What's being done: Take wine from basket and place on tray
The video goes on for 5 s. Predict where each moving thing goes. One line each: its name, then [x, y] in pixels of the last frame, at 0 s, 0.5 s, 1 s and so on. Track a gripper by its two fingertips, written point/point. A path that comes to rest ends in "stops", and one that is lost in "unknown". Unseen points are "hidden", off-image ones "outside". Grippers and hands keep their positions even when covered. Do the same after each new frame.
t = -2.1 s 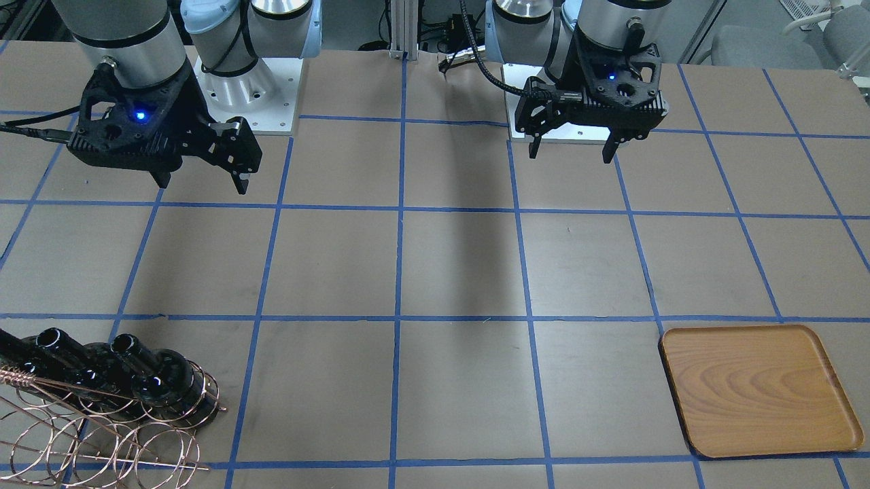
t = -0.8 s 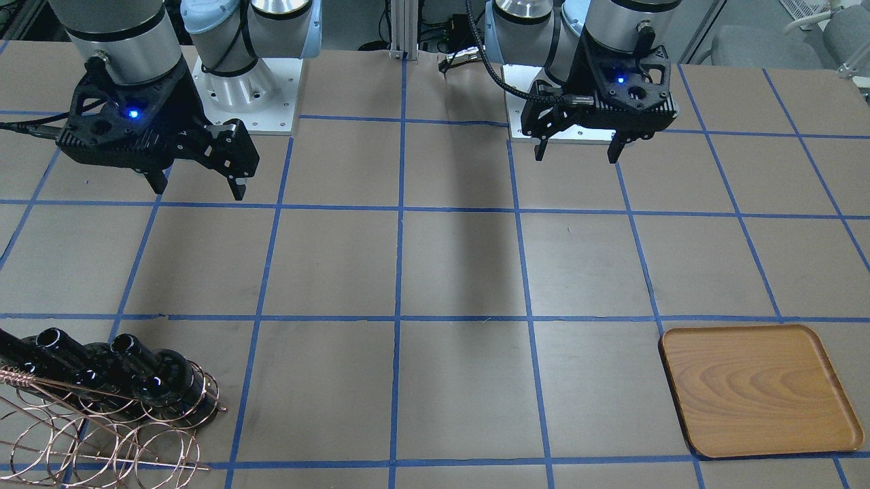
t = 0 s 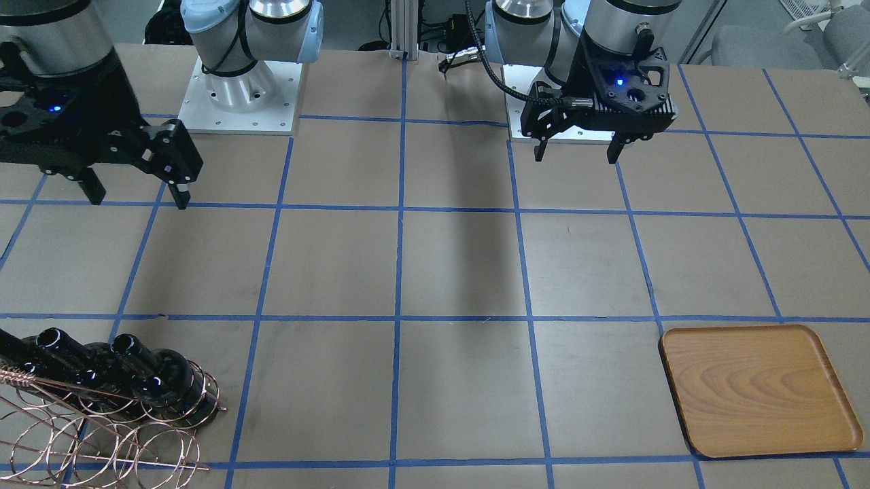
dark wine bottle: [98, 369] [98, 369] [98, 369] [98, 369] [98, 369] [96, 368] [93, 365] [69, 332] [123, 299] [215, 270] [303, 244]
robot's left gripper: [609, 160]/[542, 158] [608, 160]/[542, 158] [608, 161]/[541, 158] [606, 161]/[540, 159] [607, 161]/[540, 158] [607, 160]/[540, 158] [607, 160]/[540, 158] [607, 160]/[541, 158] [609, 159]/[543, 156] [629, 152]/[561, 151] [639, 151]/[572, 151]
robot's right gripper: [183, 206]/[105, 202] [94, 243]/[20, 243] [87, 317]/[21, 317] [92, 342]/[32, 342] [93, 343]/[38, 343] [84, 343]/[59, 343] [77, 334]/[52, 334] [43, 297]/[14, 298] [48, 206]/[16, 207] [176, 188]/[148, 187] [311, 187]/[287, 184]

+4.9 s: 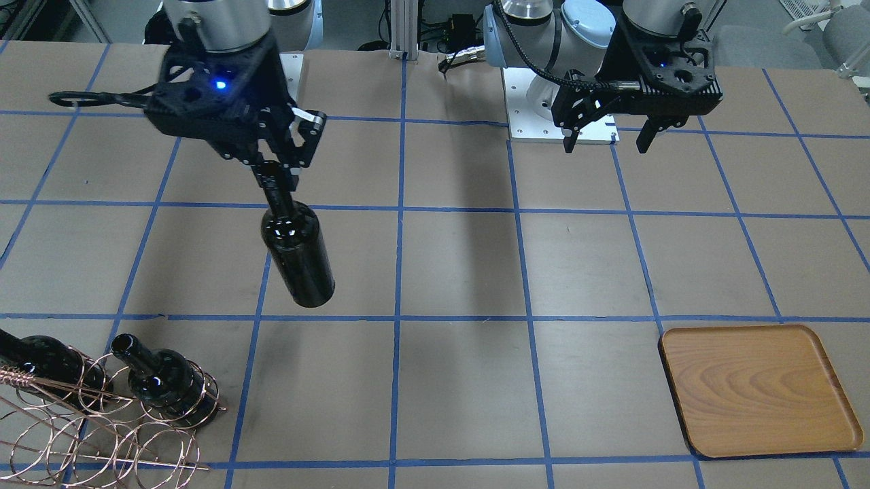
dark wine bottle: [295, 244] [348, 240] [401, 236] [454, 231] [465, 230] [470, 228] stops
robot's left gripper: [639, 151]/[571, 151] [642, 151]/[575, 150] [643, 151]/[575, 150] [642, 151]/[575, 150] [642, 151]/[575, 150] [642, 150]/[575, 149] [642, 149]/[574, 149] [611, 159]/[547, 158] [549, 169]/[489, 168] [520, 183]/[463, 181] [516, 186]/[460, 184]
robot's right gripper: [292, 186]/[267, 183] [388, 188]/[367, 185] [448, 192]/[429, 189] [470, 186]/[452, 183] [478, 181]/[460, 178] [495, 175]/[452, 169] [477, 171]/[418, 165] [375, 198]/[308, 195] [263, 220]/[189, 216] [223, 207]/[145, 206] [224, 203]/[147, 203]

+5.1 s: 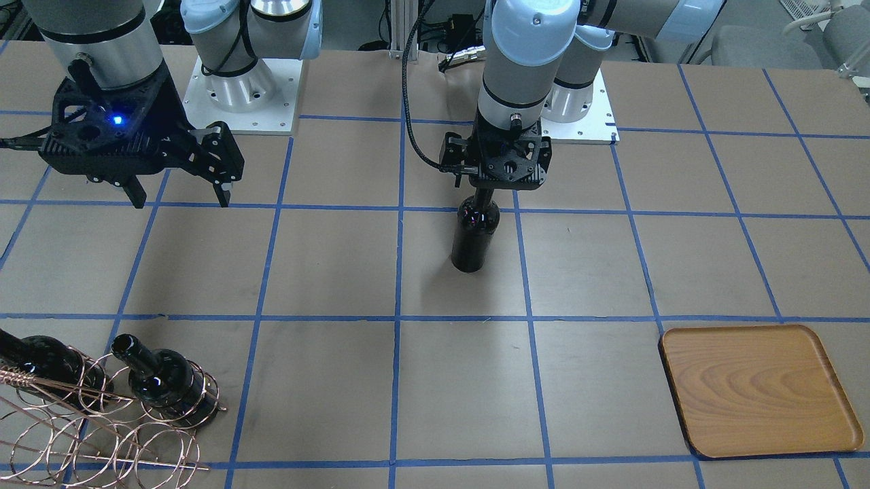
dark wine bottle: [476, 227] [476, 227] [481, 227] [489, 228] [503, 229] [600, 249] [694, 269] [746, 305] [798, 340] [819, 360] [817, 366]
robot's left gripper: [516, 186]/[460, 183] [512, 187]/[464, 184] [501, 187]/[473, 185] [498, 185]/[478, 183] [526, 179]/[504, 178] [637, 192]/[614, 190] [755, 223]/[731, 222] [832, 279]/[808, 279] outside/[858, 320] outside outside/[869, 338]

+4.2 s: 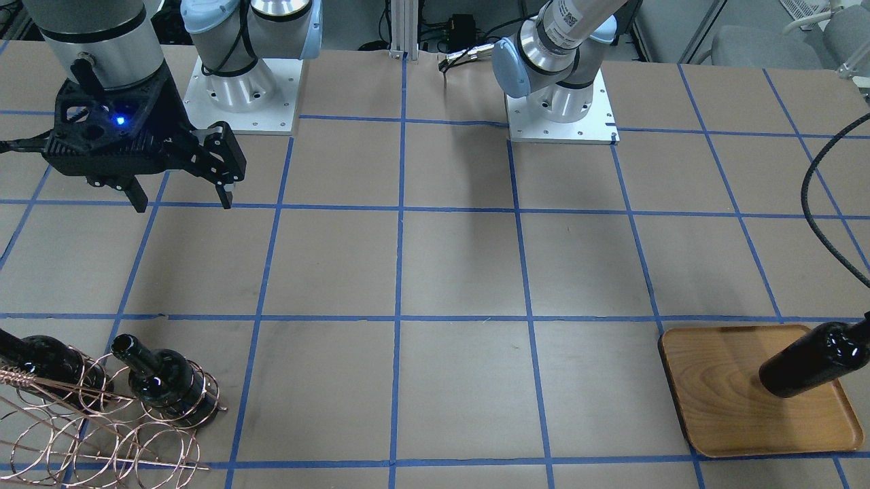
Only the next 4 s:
dark wine bottle: [821, 356] [818, 363] [815, 369] stops
robot's left gripper: outside outside outside/[869, 338] outside/[858, 338] outside/[847, 308] [812, 269]/[742, 267] [679, 215]/[610, 211] [643, 187]/[573, 181] [638, 172]/[570, 165]

